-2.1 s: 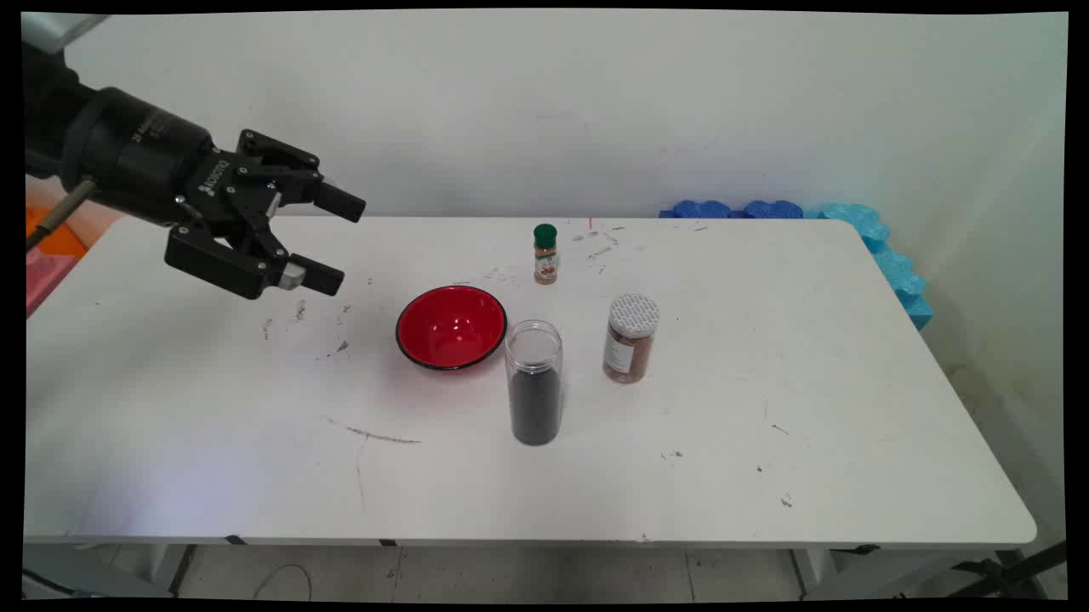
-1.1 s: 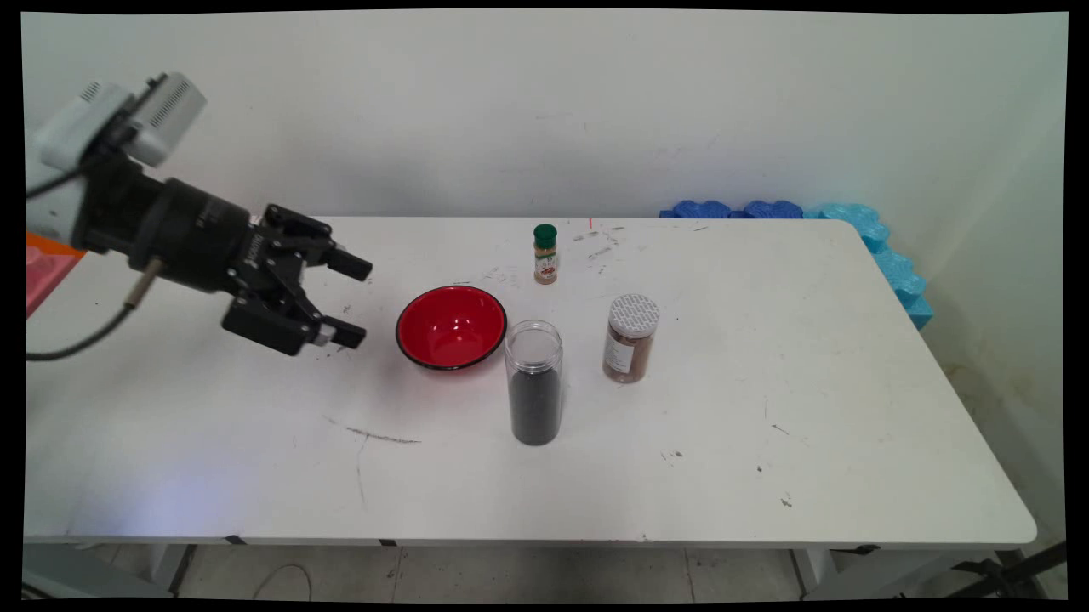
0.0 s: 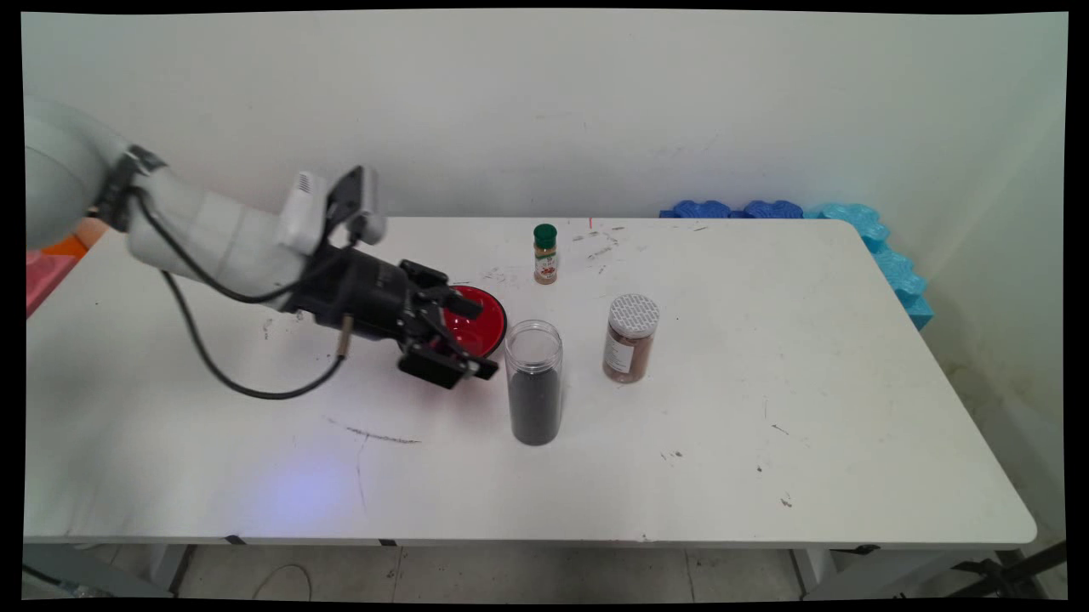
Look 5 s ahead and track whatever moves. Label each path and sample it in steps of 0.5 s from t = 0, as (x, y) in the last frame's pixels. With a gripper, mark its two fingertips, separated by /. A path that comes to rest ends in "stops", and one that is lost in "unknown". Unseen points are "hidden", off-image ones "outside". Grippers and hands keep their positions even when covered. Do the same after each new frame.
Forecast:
clear bottle of black grains: (534, 382) (534, 382) (536, 377) (536, 380) (536, 382) (536, 382) (536, 382) (536, 382) (537, 381) (528, 365) (507, 332)
black two-finger gripper: (497, 371)/(480, 311) (533, 382)/(516, 326) (539, 381)/(521, 326) (535, 388)/(518, 333) (531, 396)/(516, 340) (537, 392)/(522, 335) (543, 391)/(530, 334) (548, 387)/(538, 342) (547, 385)/(539, 342) (535, 370)/(529, 324) (509, 337)/(508, 287)

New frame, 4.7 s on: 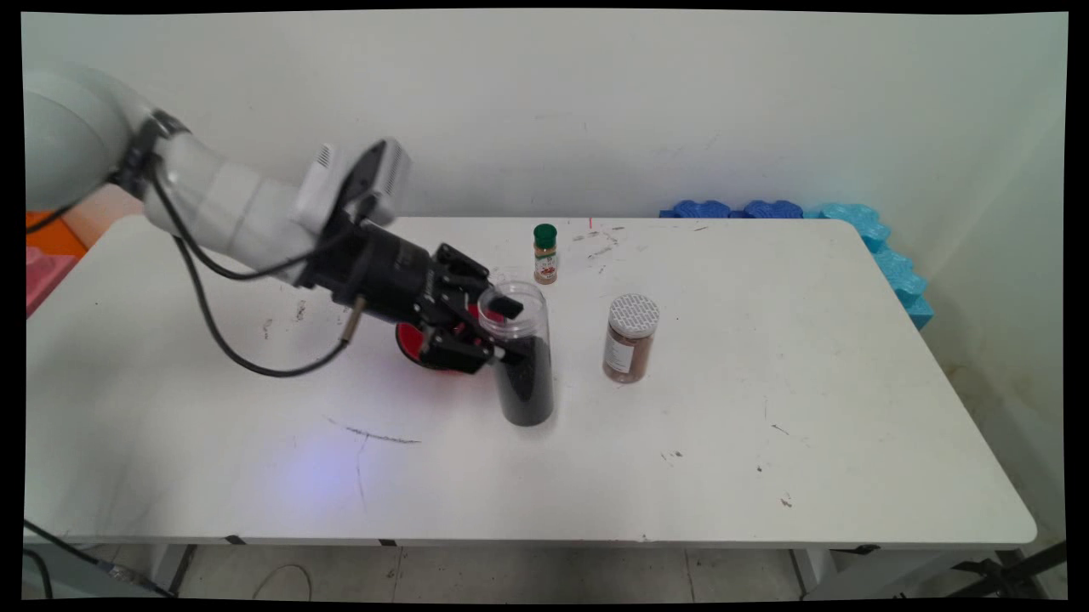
clear bottle of black grains: (519, 352) (496, 314) (454, 284) (433, 289) (416, 303) (415, 325) (415, 343) (422, 352) (433, 356) (443, 357) (453, 356)
black two-finger gripper: (526, 359)/(521, 311) (493, 319)/(495, 266) (444, 284)/(449, 228) (426, 283)/(431, 235) (414, 292)/(417, 253) (416, 308)/(417, 278) (421, 319)/(419, 298) (430, 318)/(425, 309) (441, 314)/(429, 317) (450, 310)/(433, 322) (459, 304)/(437, 326)

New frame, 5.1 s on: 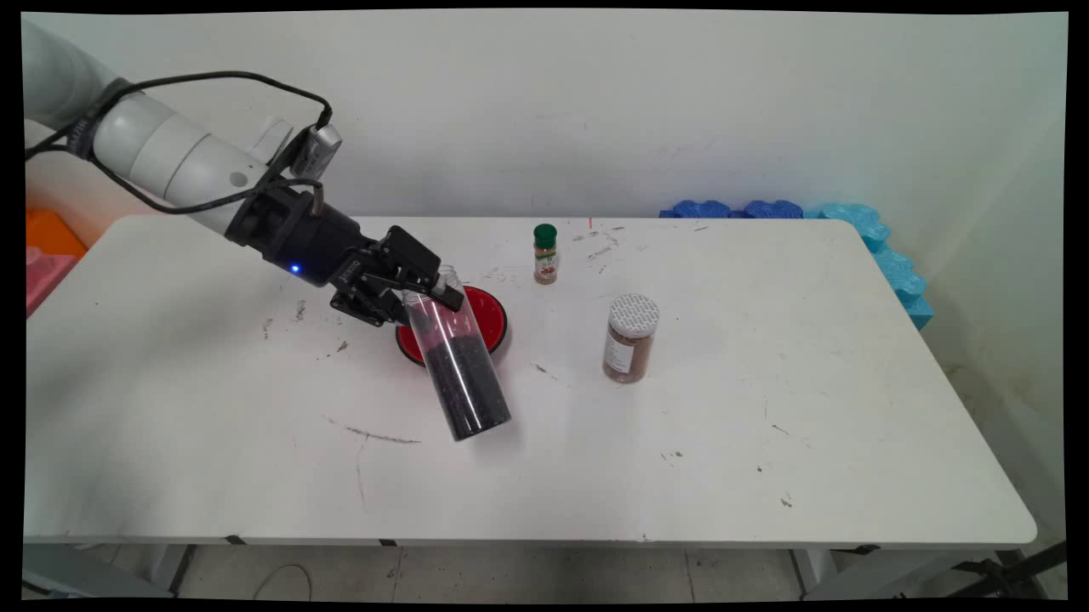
clear bottle of black grains: (456, 355) (465, 351) (470, 346) (476, 339) (482, 332) (488, 327) (491, 320) (496, 312) (500, 303) (504, 295) (505, 291)
black two-finger gripper: (461, 303)/(437, 326) (467, 297)/(439, 328) (470, 291)/(439, 328) (474, 284)/(441, 326) (477, 278)/(443, 325) (481, 274)/(447, 324) (483, 268)/(451, 322) (485, 262)/(456, 317) (490, 257)/(463, 313) (492, 251)/(466, 307) (492, 248)/(468, 303)

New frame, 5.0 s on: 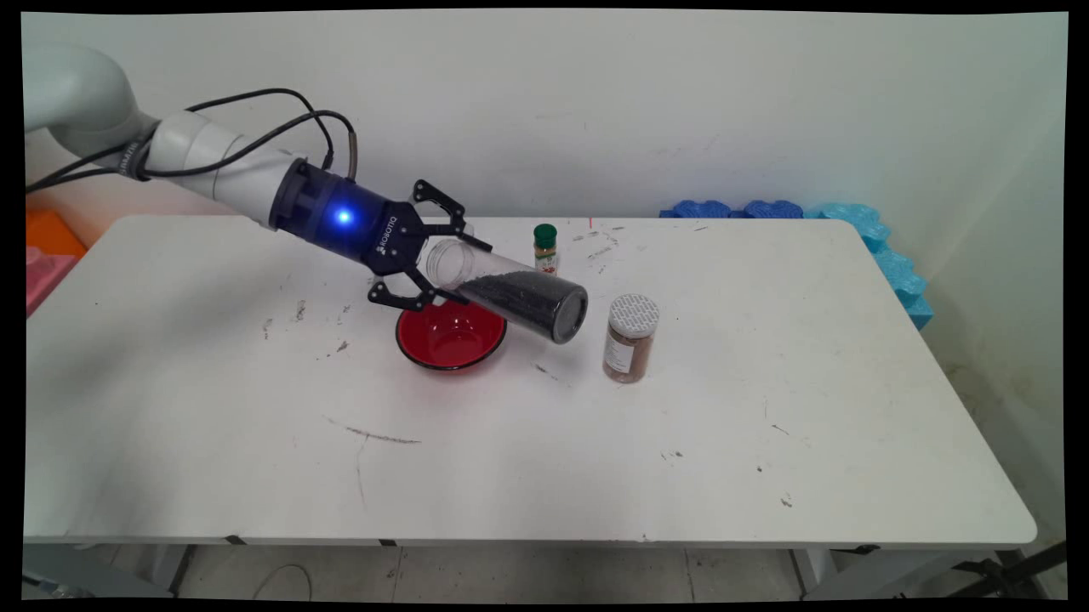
clear bottle of black grains: (505, 291) (508, 285) (509, 281) (511, 278) (512, 275) (511, 274) (513, 268) (514, 258) (510, 253) stops
black two-finger gripper: (492, 248)/(468, 303) (493, 244)/(471, 300) (494, 242)/(474, 297) (495, 241)/(476, 295) (495, 239)/(478, 292) (494, 238)/(477, 291) (495, 234)/(479, 285) (495, 227)/(480, 279) (491, 223)/(476, 277) stops

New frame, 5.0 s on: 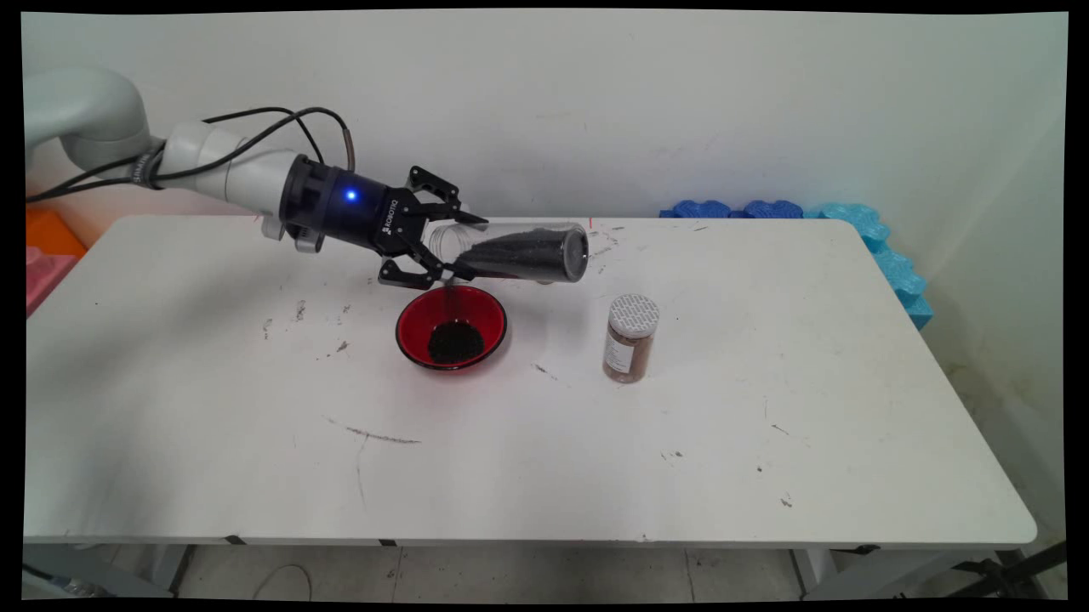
clear bottle of black grains: (507, 252) (507, 248) (508, 246) (509, 243) (507, 248) (506, 250) (500, 253) (492, 260) (489, 268) (486, 272) (477, 276)
black two-finger gripper: (487, 221)/(473, 275) (487, 219)/(473, 274) (487, 217)/(474, 271) (487, 214)/(475, 269) (487, 217)/(473, 270) (487, 216)/(472, 270) (482, 217)/(467, 272) (476, 220)/(459, 276) (474, 223)/(455, 278) (473, 221)/(450, 275) (467, 221)/(443, 267)

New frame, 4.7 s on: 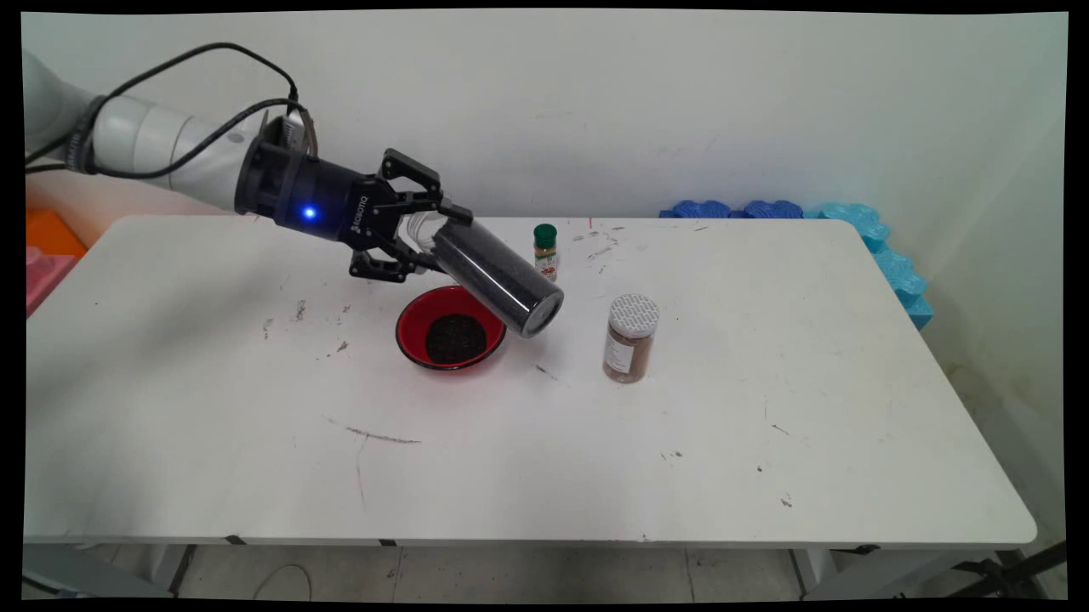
clear bottle of black grains: (485, 272) (471, 280) (461, 281) (460, 275) (469, 250) (479, 216) (491, 201) (502, 216) (510, 248) (515, 289) (521, 330)
black two-finger gripper: (473, 219)/(447, 272) (462, 222)/(439, 263) (455, 226)/(435, 255) (455, 225)/(437, 244) (463, 208)/(448, 215) (472, 187)/(459, 177) (486, 183)/(475, 156) (501, 208)/(490, 172) (510, 245)/(501, 203) (518, 288)/(509, 245) (526, 332)/(517, 287)

